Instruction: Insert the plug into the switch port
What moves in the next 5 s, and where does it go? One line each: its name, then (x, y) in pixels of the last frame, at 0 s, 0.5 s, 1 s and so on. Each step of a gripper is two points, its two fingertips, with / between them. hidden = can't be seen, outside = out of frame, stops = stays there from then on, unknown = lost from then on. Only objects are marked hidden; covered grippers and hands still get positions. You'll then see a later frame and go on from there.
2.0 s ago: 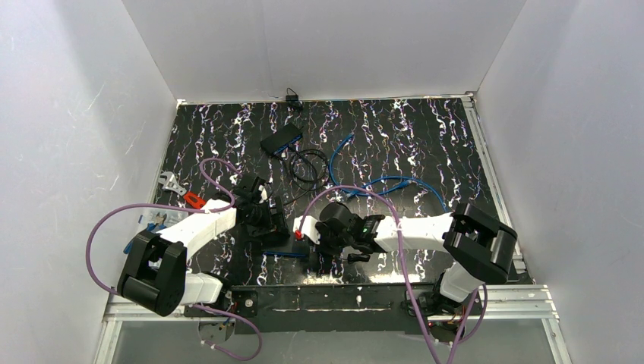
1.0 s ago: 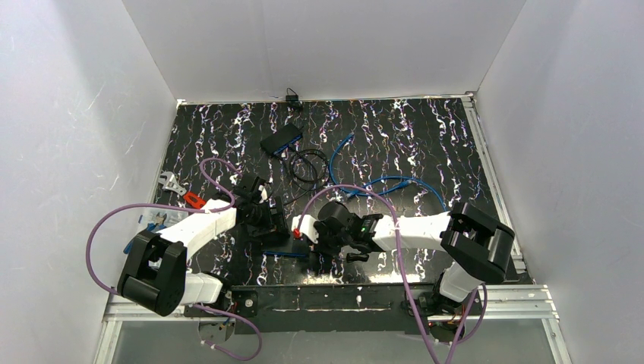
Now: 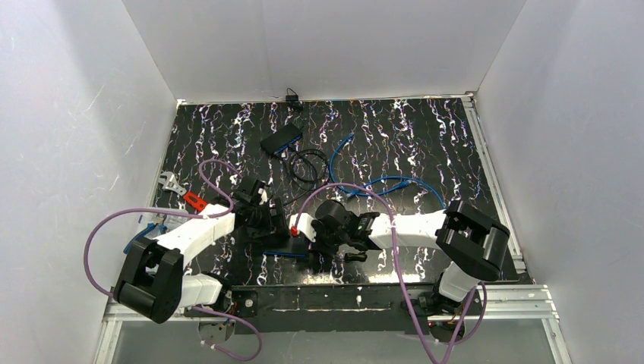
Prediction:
black network switch with blue ports: (286, 244) (286, 244) (286, 245) (288, 248) (290, 248) (290, 248) (290, 248) (290, 248) (286, 247) (281, 240) (282, 230)
small black power adapter: hidden hidden hidden hidden hidden (336, 226) (336, 226) (336, 226) (309, 219) (298, 217) (279, 206)
bundled thin black power cord: (355, 257) (353, 256) (353, 256) (358, 256) (358, 256) (358, 256) (358, 256) (358, 256) (336, 233) (318, 205) (310, 186)
left gripper: (264, 249)/(288, 238) (264, 251)/(287, 240) (264, 252)/(287, 241) (266, 254)/(291, 245) (267, 251)/(290, 244) (267, 236)/(290, 228) (265, 236)/(286, 228) stops
right gripper: (315, 252)/(316, 247) (313, 251)/(314, 246) (313, 251)/(314, 246) (319, 252)/(320, 244) (335, 247)/(333, 235) (359, 245)/(352, 234) (365, 261)/(359, 246) (363, 262)/(358, 253) (335, 234)/(331, 230) (319, 206)/(315, 202) (317, 186)/(312, 181)

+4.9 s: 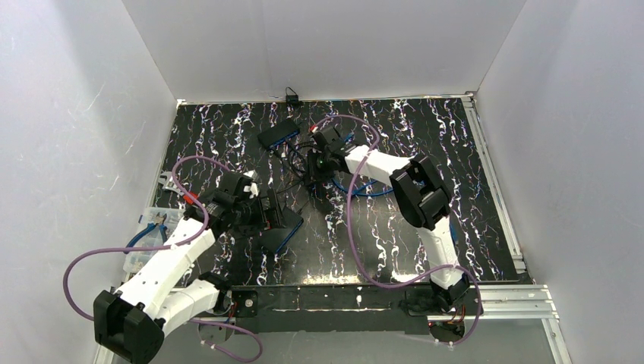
black network switch with blue ports: (282, 230) (282, 230) (282, 230) (283, 230) (289, 235) (294, 238) stops
blue ethernet cable: (415, 188) (415, 188) (415, 188) (415, 188) (415, 188) (415, 188) (415, 188) (415, 188) (414, 193) (400, 210) (397, 213)
left gripper: (266, 235)/(286, 224) (266, 236)/(288, 225) (265, 239)/(288, 227) (271, 247)/(291, 232) (283, 253)/(301, 236) (289, 254)/(305, 239) (285, 251)/(301, 239) (279, 247)/(296, 238) stops
right gripper: (313, 185)/(308, 181) (335, 188)/(328, 179) (350, 193)/(343, 184) (356, 194)/(349, 185) (366, 193)/(357, 184) (370, 195)/(360, 185) (367, 195)/(356, 185) (361, 192)/(352, 183) (360, 189)/(354, 184) (355, 191)/(349, 186) (352, 188)/(344, 180)

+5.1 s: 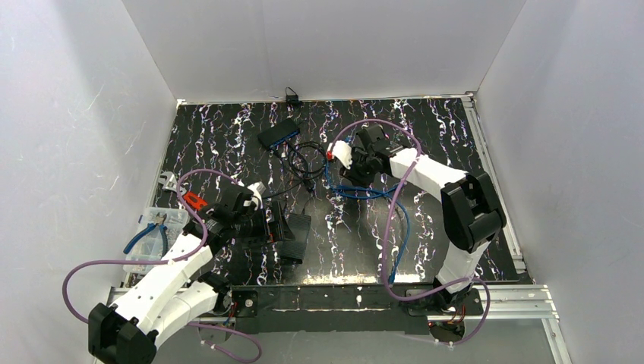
blue ethernet cable: (397, 213) (397, 213) (397, 213) (397, 212) (401, 212) (401, 217) (398, 240) (391, 239) stops
left gripper: (278, 248)/(295, 239) (278, 248)/(295, 239) (278, 248)/(295, 239) (278, 248)/(295, 239) (277, 243)/(295, 233) (282, 230)/(296, 218) (297, 223)/(303, 210) (301, 220)/(307, 210) (304, 218)/(309, 210) stops
right gripper: (351, 187)/(343, 179) (346, 190)/(338, 182) (343, 193)/(335, 185) (341, 191)/(337, 186) (341, 188)/(337, 184) (341, 184)/(339, 179) (332, 210)/(332, 205) (324, 213)/(324, 208) (317, 216)/(317, 211) (317, 217)/(317, 211) (321, 222)/(321, 204)

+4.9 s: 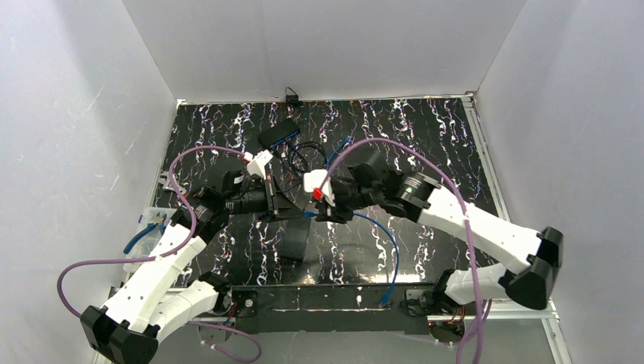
blue ethernet cable: (385, 238) (388, 237) (392, 237) (392, 237) (392, 237) (392, 237) (392, 237) (392, 237) (392, 237) (394, 240) (401, 253)
right gripper: (318, 221)/(318, 205) (331, 227)/(331, 199) (324, 224)/(325, 203) (320, 220)/(320, 207) (318, 216)/(318, 210) (316, 216)/(316, 210) (316, 216)/(316, 210) (318, 218)/(318, 208) (318, 217)/(318, 209) (320, 219)/(320, 213) (328, 235)/(328, 230)

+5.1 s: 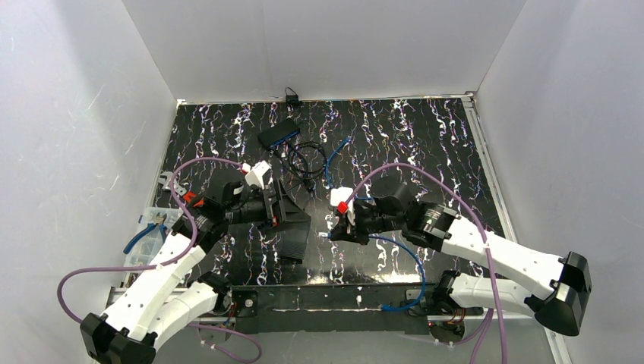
blue ethernet cable: (402, 255) (404, 268) (391, 263) (382, 264) stops
left gripper: (301, 227)/(311, 217) (288, 244)/(303, 233) (288, 253)/(303, 241) (285, 255)/(301, 244) (284, 255)/(300, 244) (283, 255)/(299, 245) (283, 255)/(299, 245) (283, 255)/(299, 245) (283, 255)/(298, 246) stops
right gripper: (330, 238)/(330, 233) (333, 255)/(333, 250) (326, 253)/(326, 248) (319, 258)/(319, 253) stops

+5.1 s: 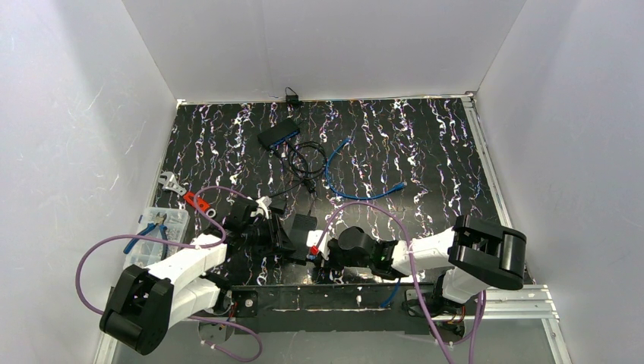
blue ethernet cable: (382, 265) (384, 264) (385, 263) (385, 261) (385, 260) (386, 261) (388, 261) (390, 259) stops
left gripper: (280, 256)/(294, 247) (280, 256)/(294, 246) (280, 255)/(294, 245) (279, 254)/(293, 243) (277, 254)/(291, 242) (276, 255)/(289, 244) (276, 255)/(292, 245) (276, 249)/(294, 239) (273, 246)/(292, 236) stops
right gripper: (316, 261)/(316, 256) (316, 260)/(316, 255) (316, 258)/(316, 253) (315, 256)/(315, 251) (314, 253)/(314, 248) (315, 258)/(315, 253) (316, 266)/(316, 261) (323, 262)/(322, 253) (330, 223)/(326, 212) (338, 184)/(331, 170) (334, 169)/(327, 159)

